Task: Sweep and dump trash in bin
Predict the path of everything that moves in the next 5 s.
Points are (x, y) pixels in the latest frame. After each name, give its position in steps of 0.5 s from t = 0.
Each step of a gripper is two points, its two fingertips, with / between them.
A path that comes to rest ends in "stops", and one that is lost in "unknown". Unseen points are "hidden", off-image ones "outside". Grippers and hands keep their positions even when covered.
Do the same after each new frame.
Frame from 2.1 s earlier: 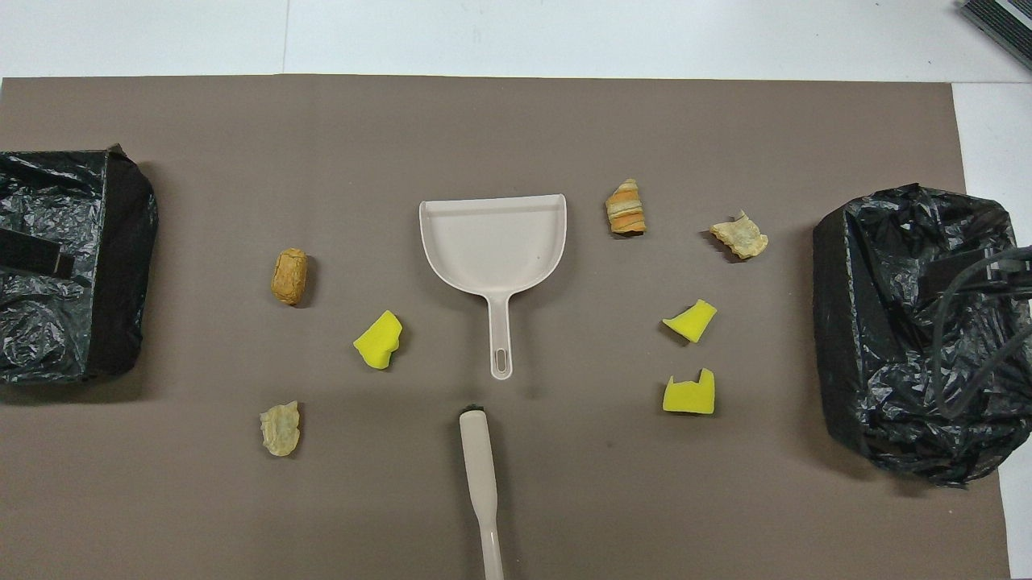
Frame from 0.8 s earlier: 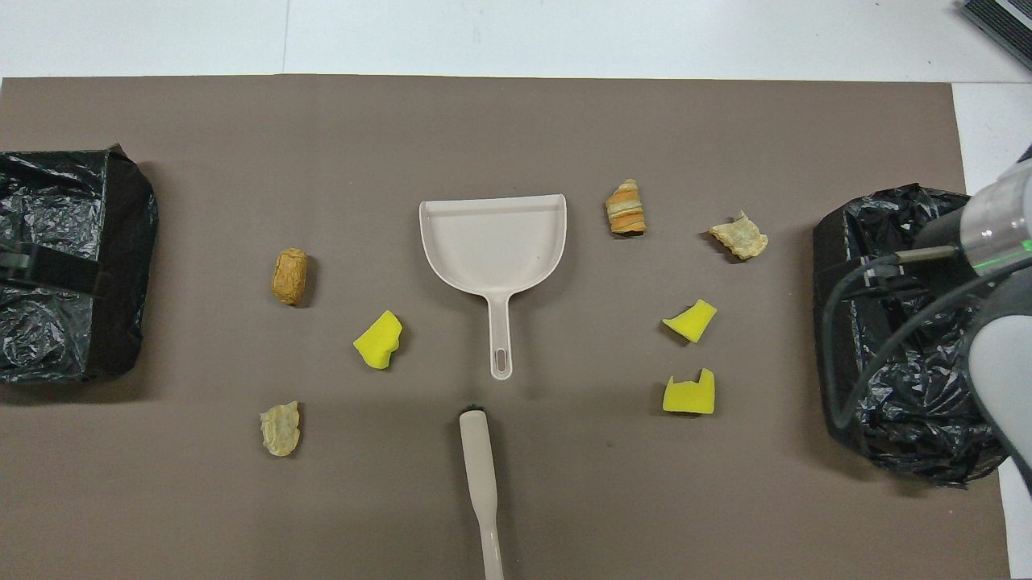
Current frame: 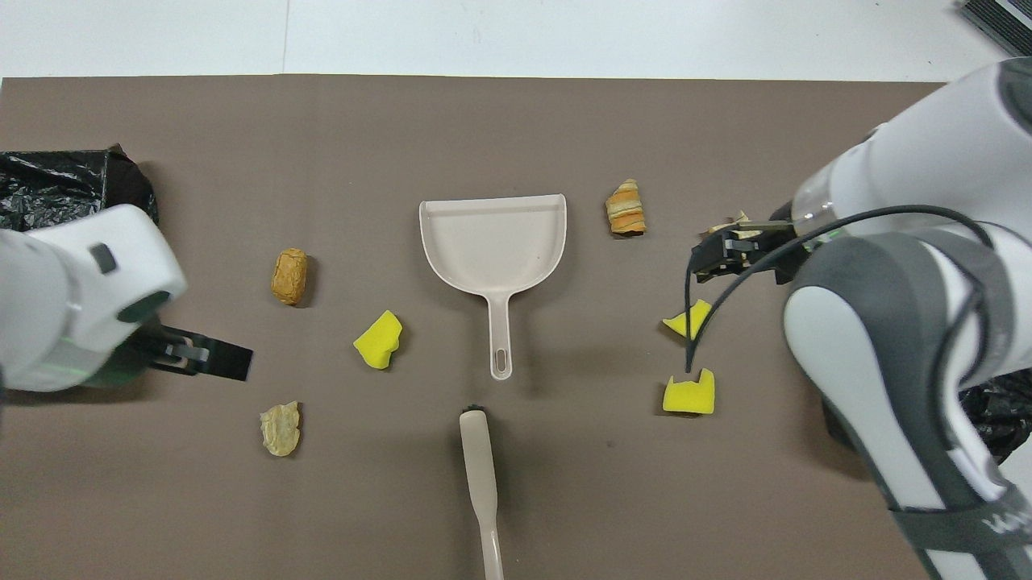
beige dustpan: (493, 266) (493, 266) (493, 262) (492, 252) (530, 234) (576, 272) (569, 333) (532, 352) stops
beige hand brush: (482, 496) (482, 496) (479, 498) (471, 502) (390, 481) (264, 473) (234, 509) (282, 483) (284, 479) (318, 411) (295, 367)
pale bread piece: (281, 429) (281, 429) (281, 429) (281, 429) (281, 429) (281, 429) (281, 429) hidden hidden hidden (321, 353)
robot's left gripper: (424, 481)/(348, 477) (498, 538)/(432, 538) (518, 539)/(459, 540) (480, 548)/(463, 548) (405, 499)/(387, 499) (278, 487)/(258, 491) (252, 526)/(234, 539) (304, 489)/(290, 502) (329, 411)/(315, 422) (326, 401)/(308, 407) (240, 331)/(222, 330)
robot's right gripper: (615, 290)/(552, 281) (522, 327)/(462, 315) (513, 322)/(482, 319) (514, 310)/(493, 313) (608, 267)/(591, 280) (659, 277)/(651, 298) (637, 317)/(637, 339) (601, 329)/(603, 350) stops

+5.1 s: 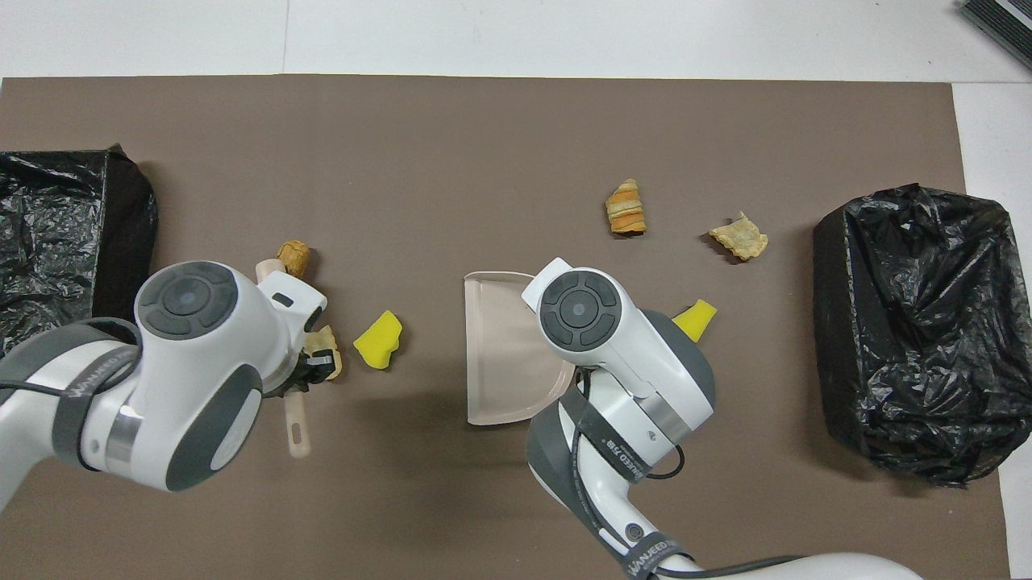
beige hand brush: (285, 358) (222, 263) (233, 288) (304, 352) (385, 370) (452, 390) (440, 422) (368, 467) (375, 460) (427, 429) (478, 438)
brown bread nugget: (290, 267) (289, 267) (294, 269) (353, 281) (430, 289) (487, 293) (504, 292) stops
pale bread piece: (321, 353) (321, 353) (322, 353) (339, 359) (369, 372) hidden hidden (390, 379) (409, 375) (444, 369) (493, 356)
yellow sponge chunk: (377, 340) (377, 340) (377, 340) (381, 340) (439, 357) (487, 377) (509, 382) (508, 382) (508, 382) (508, 382) (537, 374)
robot's left gripper: (222, 317)/(204, 314) (219, 295)/(203, 289) (223, 353)/(207, 348) (310, 380)/(293, 378) (401, 395)/(385, 395) (470, 420)/(454, 418) (461, 450)/(443, 449) (378, 493)/(360, 498) (377, 467)/(361, 474) (451, 448)/(436, 454) (518, 461)/(501, 465)

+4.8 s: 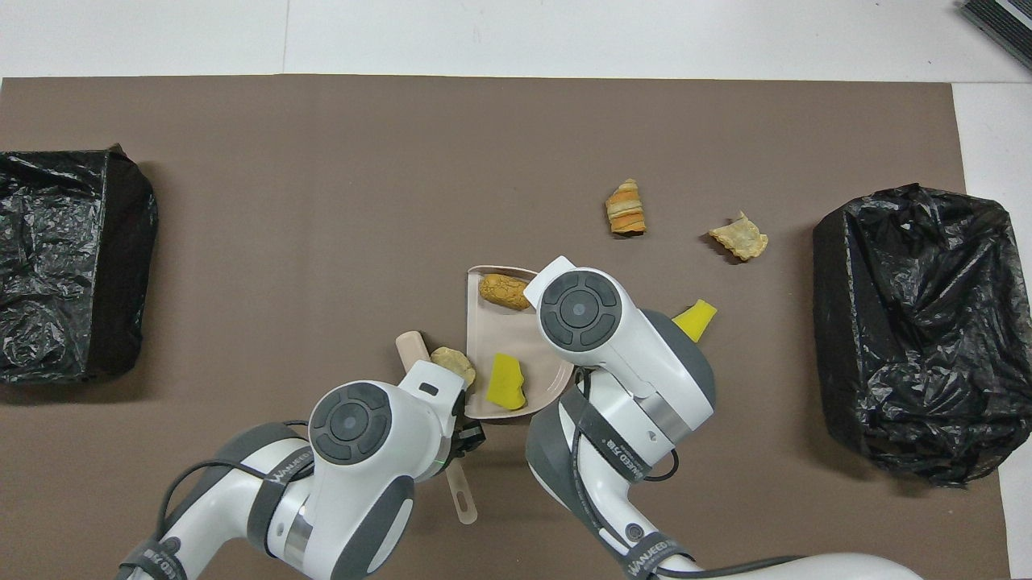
beige dustpan: (534, 345) (538, 339) (550, 319) (604, 288) (743, 256) (893, 252) (964, 279) (991, 310) (980, 305) (929, 278) (782, 244)
beige hand brush: (437, 427) (480, 450) (462, 476) (468, 512) (491, 540) (499, 541) (502, 536) stops
brown bread nugget: (506, 292) (510, 288) (521, 269) (573, 234) (706, 198) (852, 191) (903, 222) (889, 261) (881, 284) (880, 288) hidden
pale bread piece: (453, 369) (505, 350) (516, 334) (571, 302) (705, 272) (849, 268) (898, 301) (883, 341) (879, 361) stops
yellow sponge chunk: (508, 382) (547, 368) (559, 351) (617, 321) (755, 293) (905, 290) (954, 312) (926, 337) hidden hidden hidden
robot's left gripper: (497, 459)/(481, 464) (514, 474)/(497, 478) (466, 496)/(448, 500) (476, 560)/(458, 562) outside (514, 578)/(496, 578) (517, 548)/(475, 555) (476, 474)/(413, 480) (360, 372)/(289, 371) (210, 312)/(124, 301) (131, 287)/(35, 274)
robot's right gripper: (602, 330)/(601, 350) (602, 330)/(602, 350) (618, 305)/(617, 326) (679, 270)/(679, 292) (832, 233)/(833, 256) outside outside outside outside (987, 281)/(975, 305) (768, 298)/(749, 312)

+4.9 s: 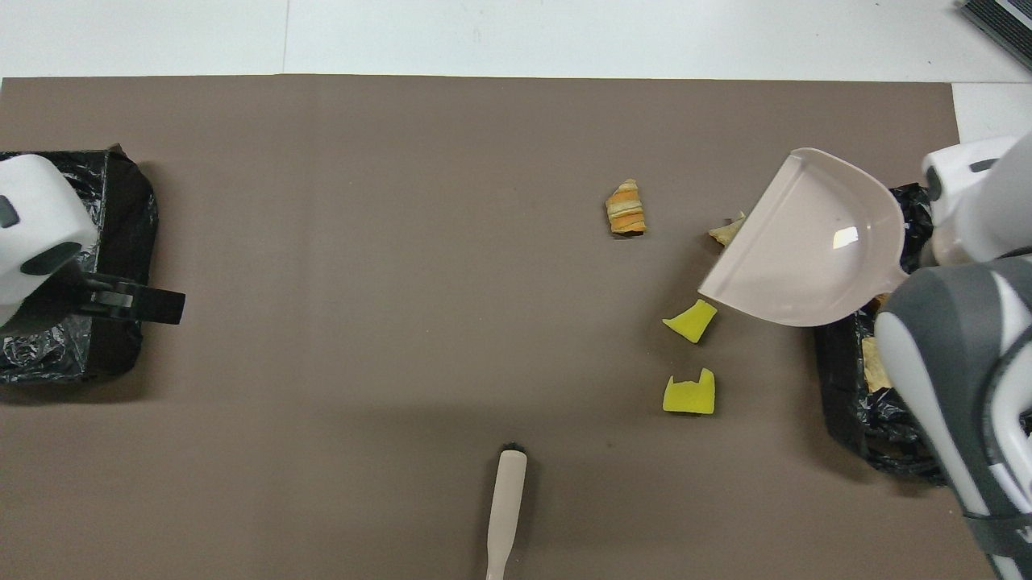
beige dustpan: (818, 245) (627, 239) (534, 257) (477, 271) stops
beige hand brush: (503, 530) (503, 530) (503, 530) (503, 530) (503, 530) (503, 530) (503, 530) (503, 530) (503, 530) (502, 526) (557, 463)
robot's left gripper: (134, 290)/(38, 277) (120, 286)/(25, 274) (124, 286)/(31, 273) (111, 277)/(16, 266) (113, 278)/(19, 266) (117, 278)/(23, 266) (121, 278)/(27, 266) (122, 278)/(29, 266) (136, 280)/(43, 265) (193, 276)/(102, 263) (323, 283)/(242, 274)
robot's right gripper: (808, 297)/(790, 314) (624, 314)/(603, 321) (515, 321)/(494, 322) (484, 325)/(462, 325) (503, 338)/(441, 337) (541, 437)/(474, 432) (527, 529)/(462, 515) outside/(466, 569) outside outside/(479, 578) (565, 493)/(547, 489)

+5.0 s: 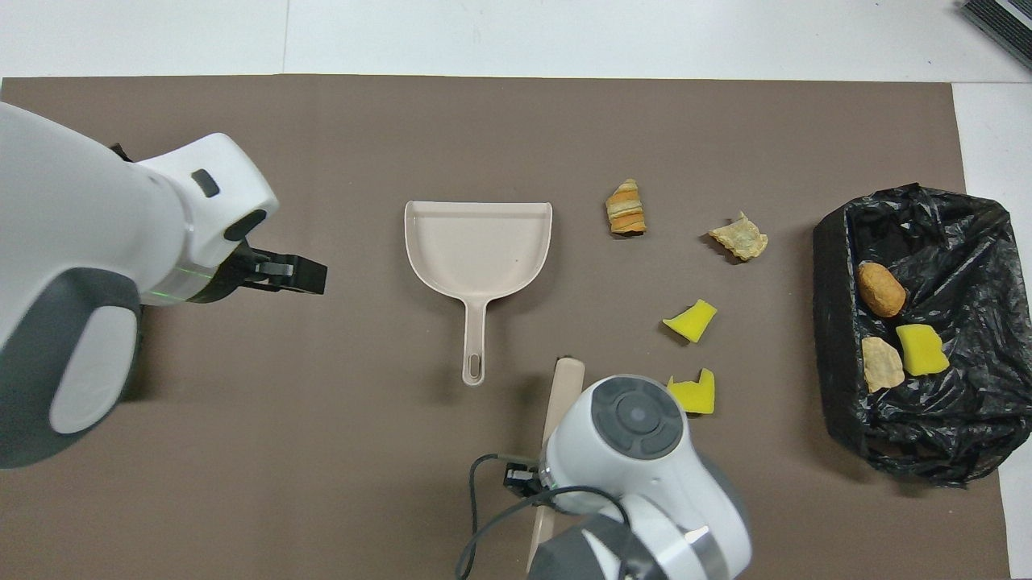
beige dustpan: (477, 272) (477, 272) (477, 272) (477, 272) (464, 262) (448, 275) (439, 287) (446, 289) (451, 291) (454, 294) (456, 298)
beige hand brush: (552, 467) (666, 370) (790, 278) (810, 259) (744, 281) (681, 301) (646, 323) (675, 353) (693, 380) (691, 402) (666, 401)
striped croissant piece: (626, 208) (626, 208) (626, 208) (626, 208) (626, 208) (613, 208) (603, 208) stops
flaky croissant piece: (738, 237) (738, 237) (738, 237) (738, 237) (695, 251) (635, 264) (587, 275) (570, 283) (560, 288) stops
yellow sponge wedge: (690, 321) (690, 321) (690, 321) (690, 321) (690, 321) hidden hidden hidden (674, 327) (674, 327) (653, 320)
notched yellow sponge piece: (690, 393) hidden (690, 393) (690, 393) (690, 393) hidden hidden hidden (682, 391) (676, 388) (650, 372)
robot's left gripper: (317, 282)/(236, 273) (447, 317)/(377, 316) (504, 339)/(443, 340) (494, 337)/(454, 336) (460, 328)/(440, 325) (386, 342)/(370, 328) (371, 343)/(360, 326) (370, 337)/(360, 319) (369, 327)/(363, 307) stops
robot's right gripper: (560, 498)/(542, 494) (685, 394)/(667, 393) (817, 305)/(799, 310) (821, 277)/(805, 285) (768, 296)/(753, 304) (703, 320)/(688, 325) (626, 352)/(611, 356) (646, 361)/(629, 362) (712, 439)/(695, 436) (723, 471)/(707, 464) (658, 431)/(642, 424)

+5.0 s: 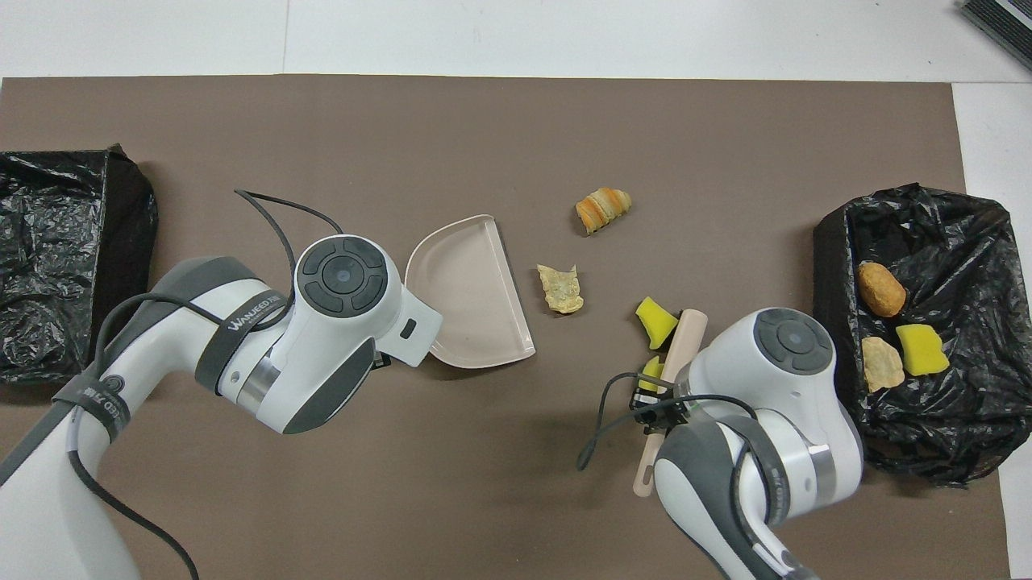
beige hand brush: (669, 403) (590, 367) (541, 363) (547, 343) (583, 320) (648, 283) (645, 229) (580, 246) (539, 277) (516, 304) (551, 308)
striped croissant piece: (603, 208) (603, 208) (603, 208) (603, 208) (603, 208) (603, 208) (592, 209) (529, 232) (489, 244) (461, 257) (448, 267)
flaky croissant piece: (560, 288) (537, 287) (509, 290) (466, 274) (450, 267) (450, 267) (450, 267) (450, 267) (443, 274) (432, 283) (421, 290)
yellow sponge wedge: (656, 321) (571, 299) (532, 293) (489, 291) (472, 290) (472, 290) (472, 290) (472, 290) (470, 291) (456, 306) (437, 327)
notched yellow sponge piece: (653, 374) (573, 336) (523, 330) (513, 312) (544, 291) (612, 257) (625, 199) (561, 217) (516, 250) (487, 292) (477, 321)
robot's left gripper: (373, 331)/(367, 311) (370, 336)/(365, 317) (370, 337)/(365, 317) (369, 337)/(364, 317) (369, 336)/(364, 317) (369, 337)/(364, 317) (369, 337)/(364, 317) (369, 337)/(364, 318) (368, 338)/(362, 318) (364, 339)/(358, 320) (352, 336)/(346, 317)
robot's right gripper: (662, 433)/(646, 427) (581, 393)/(565, 387) (504, 396)/(488, 393) (519, 385)/(502, 383) (615, 345)/(598, 344) (664, 280)/(648, 279) (647, 251)/(632, 250) (564, 291)/(549, 291) (510, 352)/(496, 352) (520, 353)/(504, 353) (606, 335)/(590, 334)

